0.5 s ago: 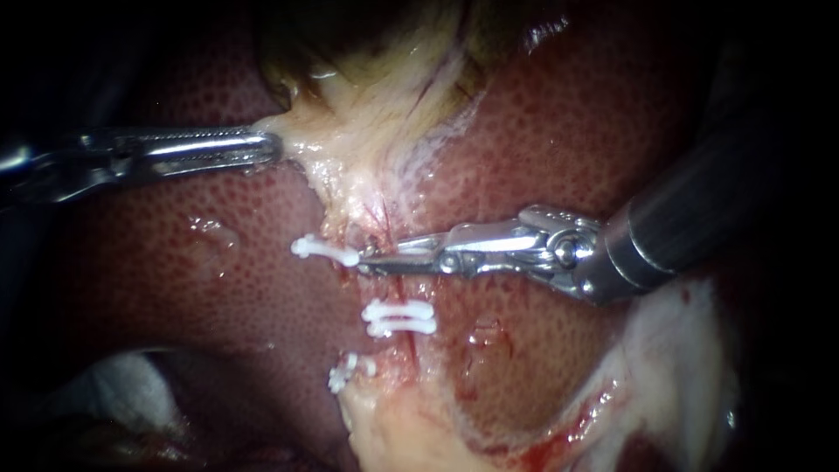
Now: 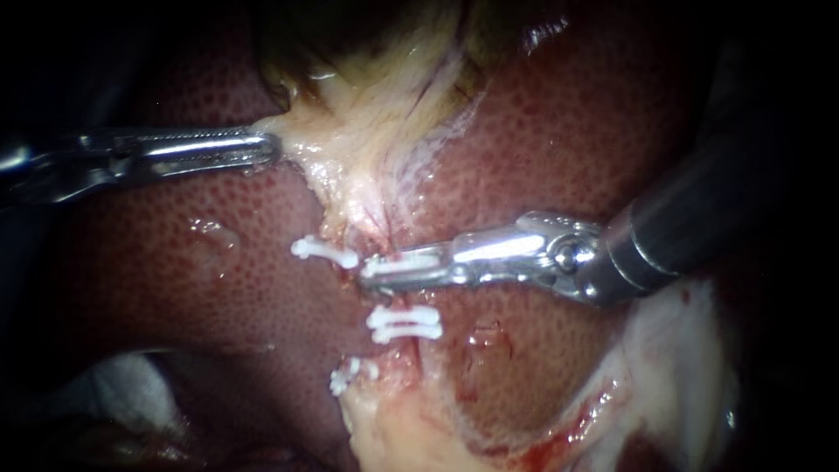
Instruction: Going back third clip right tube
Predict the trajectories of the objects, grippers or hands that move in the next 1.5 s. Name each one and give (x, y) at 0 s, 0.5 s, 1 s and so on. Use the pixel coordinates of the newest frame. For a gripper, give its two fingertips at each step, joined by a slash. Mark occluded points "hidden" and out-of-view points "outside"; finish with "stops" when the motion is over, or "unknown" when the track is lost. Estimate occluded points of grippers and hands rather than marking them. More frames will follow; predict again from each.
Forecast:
left gripper: (275, 136)/(279, 155) (274, 136)/(278, 155) (274, 136)/(278, 155) (290, 152)/(294, 168)
right gripper: (367, 265)/(361, 282) (395, 236)/(379, 282) (478, 231)/(480, 294) (506, 226)/(510, 293)

